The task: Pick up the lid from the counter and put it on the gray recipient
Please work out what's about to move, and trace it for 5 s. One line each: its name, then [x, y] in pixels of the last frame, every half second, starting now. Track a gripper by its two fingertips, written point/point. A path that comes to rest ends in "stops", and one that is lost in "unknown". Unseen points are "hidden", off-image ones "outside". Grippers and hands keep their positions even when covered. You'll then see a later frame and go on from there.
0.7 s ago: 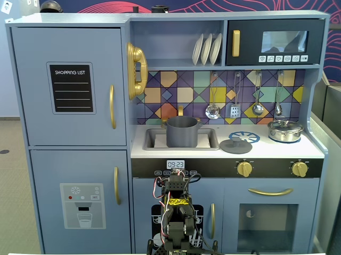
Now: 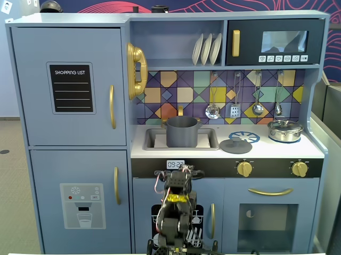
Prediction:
gray pot lid: [236, 146] [236, 146] [236, 146] [236, 146] [236, 146] [236, 146] [237, 146] [238, 146] [240, 143] [234, 128] [212, 114]
black robot gripper: [184, 177]/[187, 177] [197, 163]/[202, 163] [209, 149]/[217, 149] [220, 138]/[230, 138] [225, 139]/[236, 140] [229, 139]/[241, 142] [233, 140]/[243, 142] [235, 140]/[242, 142] [237, 137]/[243, 139] [231, 124]/[237, 125] [209, 109]/[215, 110]

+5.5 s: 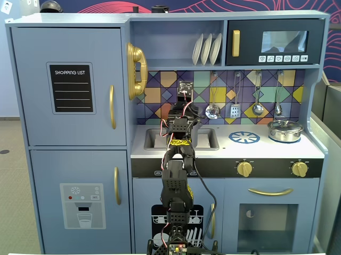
gray pot lid: [184, 109] [183, 113] [182, 117] [183, 119] stops
black robot gripper: [182, 104]/[188, 105] [180, 108]/[186, 108] [179, 111]/[185, 111] [179, 113]/[186, 114] [177, 114]/[186, 115] [172, 115]/[186, 116] [170, 120]/[181, 120] [171, 142]/[177, 142] [174, 166]/[178, 166] [174, 176]/[177, 176] [173, 181]/[176, 181]

